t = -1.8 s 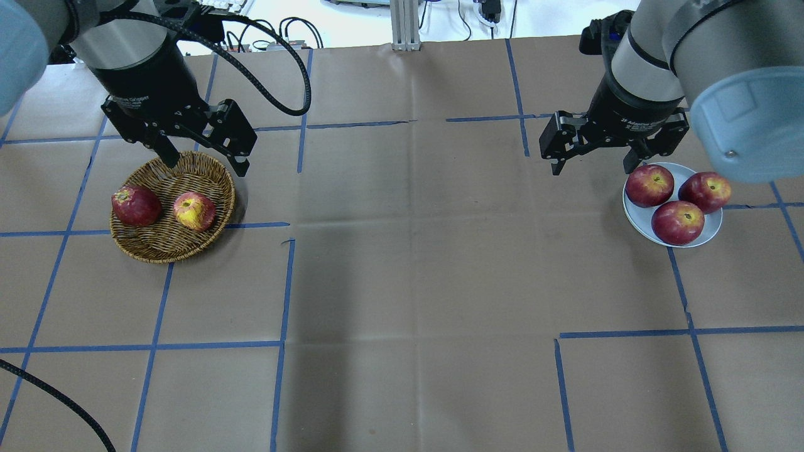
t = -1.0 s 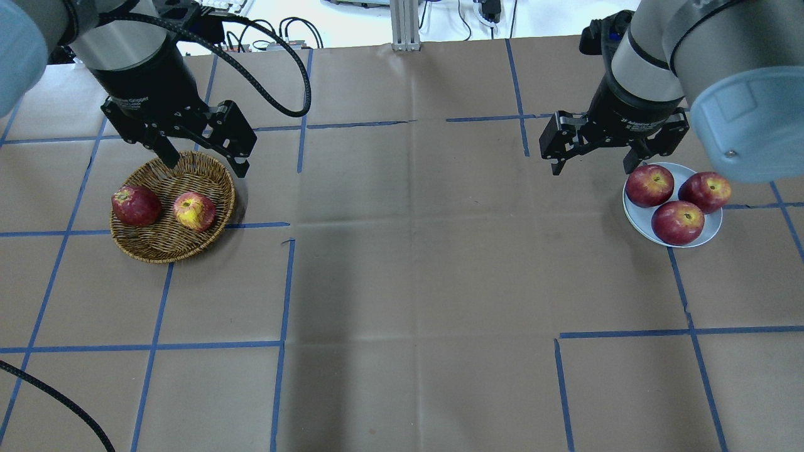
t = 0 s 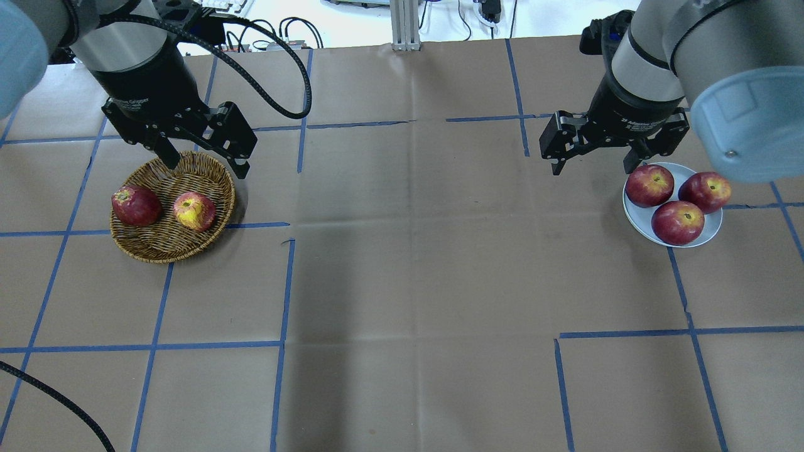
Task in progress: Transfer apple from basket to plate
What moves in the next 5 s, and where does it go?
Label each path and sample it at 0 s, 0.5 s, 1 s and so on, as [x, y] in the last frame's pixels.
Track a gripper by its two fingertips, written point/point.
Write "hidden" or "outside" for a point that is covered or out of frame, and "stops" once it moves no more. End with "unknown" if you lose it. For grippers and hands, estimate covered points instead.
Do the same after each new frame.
red-yellow apple: [193, 210] [193, 210] [193, 210] [193, 210] [193, 210] [193, 210] [193, 210] [193, 210] [193, 210] [196, 206] [204, 197]
robot's left gripper: [179, 165]/[243, 173] [183, 163]/[245, 172] [177, 172]/[231, 186] [147, 186]/[195, 200] [148, 191]/[190, 205] [151, 193]/[191, 205] [161, 193]/[199, 204] [168, 194]/[205, 204] [177, 203]/[211, 213] [184, 215]/[215, 223] [184, 212]/[207, 218]

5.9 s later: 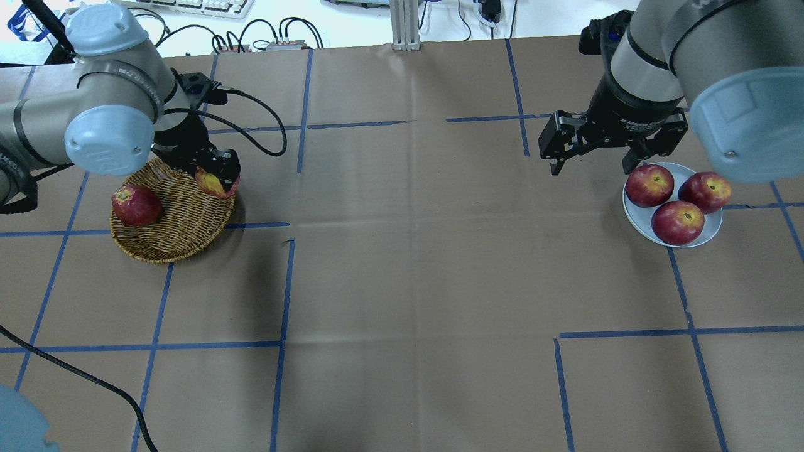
red-yellow apple: [217, 180] [262, 183] [306, 186] [346, 191] [381, 199] [410, 200] stops
robot's left gripper: [205, 182]/[229, 186] [265, 183]/[290, 186] [309, 190]/[335, 192] [347, 199]/[372, 200] [376, 203]/[400, 204] [397, 202]/[420, 203] [395, 211]/[419, 213] [385, 199]/[428, 202] [329, 164]/[382, 165] [222, 158]/[283, 164] [186, 165]/[247, 172]
robot's right gripper: [557, 168]/[623, 167] [557, 168]/[623, 167] [558, 168]/[624, 167] [558, 168]/[624, 167] [558, 168]/[624, 167] [558, 168]/[624, 167] [558, 168]/[624, 167] [558, 168]/[624, 167] [558, 168]/[624, 167] [556, 168]/[622, 168] [537, 159]/[602, 162]

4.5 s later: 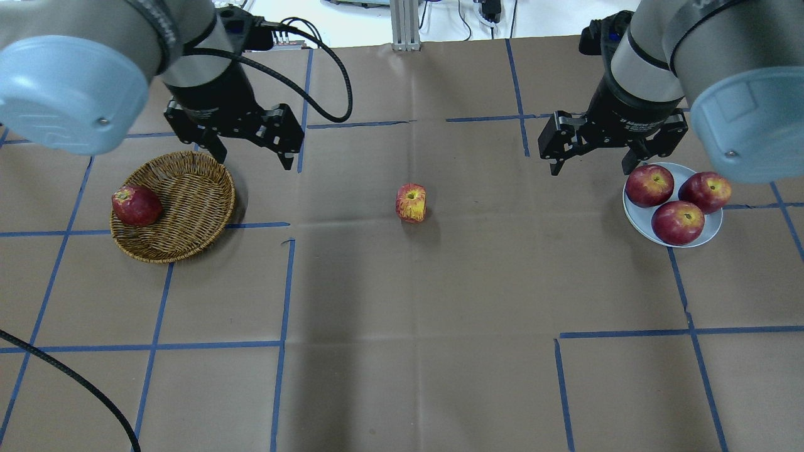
red-yellow apple: [411, 203] [411, 203] [411, 203] [411, 203] [411, 203] [411, 203] [433, 188] [559, 163] [656, 168] [710, 175] [704, 182]
robot's left gripper: [227, 159]/[288, 164] [186, 164]/[247, 171] [189, 169]/[249, 176] [189, 169]/[249, 176] [173, 167]/[235, 176] [154, 168]/[220, 181] [141, 177]/[209, 189] [147, 177]/[213, 187] stops
robot's right gripper: [557, 168]/[622, 168] [541, 160]/[605, 163] [452, 162]/[509, 165] [400, 180]/[448, 183] [393, 195]/[435, 197] [402, 195]/[428, 196] [429, 169]/[455, 171] [543, 160]/[572, 158] [651, 168]/[681, 163] [690, 172]/[718, 167] [684, 184]/[710, 179]

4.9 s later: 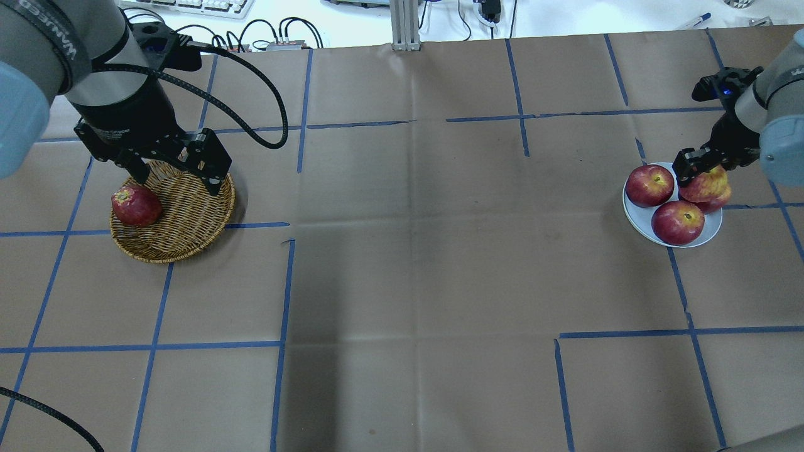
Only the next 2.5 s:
robot's right gripper: [684, 180]/[711, 175] [688, 192]/[716, 188] [685, 182]/[734, 175] [676, 157]/[726, 149] [647, 130]/[704, 124] [588, 141]/[654, 139]

